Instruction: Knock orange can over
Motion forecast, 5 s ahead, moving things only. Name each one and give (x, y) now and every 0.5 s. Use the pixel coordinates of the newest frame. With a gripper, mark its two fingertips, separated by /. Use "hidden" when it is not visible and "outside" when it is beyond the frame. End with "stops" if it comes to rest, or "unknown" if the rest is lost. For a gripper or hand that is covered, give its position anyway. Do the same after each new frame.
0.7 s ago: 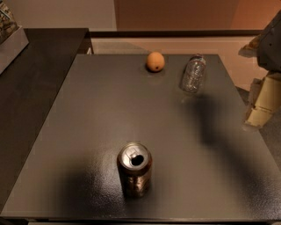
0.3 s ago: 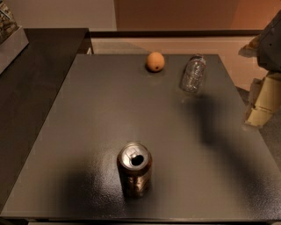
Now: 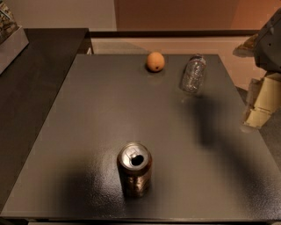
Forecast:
orange can: (135, 171) (135, 171) (135, 171) (135, 171) (135, 171) (135, 171) (135, 171) (134, 167) (133, 158) (137, 142) (151, 118)
robot gripper: (234, 53)/(245, 131) (212, 67)/(230, 148) (188, 83)/(210, 167) (164, 99)/(189, 186) (148, 110)/(173, 198) (137, 118)/(161, 206) (131, 126)/(148, 201) (126, 139)/(136, 186) (125, 137)/(133, 174) (130, 121)/(135, 156) (145, 96)/(149, 131)

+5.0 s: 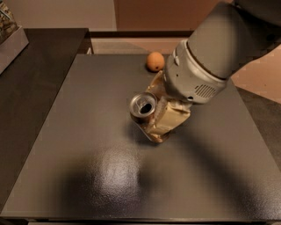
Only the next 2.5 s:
orange can: (151, 118) (169, 106) (185, 101) (192, 110) (192, 121) (189, 133)
robot gripper: (145, 96)/(149, 131) (161, 85)/(167, 120) (175, 83)/(184, 117) (177, 94)/(188, 127) (175, 107)/(189, 138) (172, 119)/(189, 149)

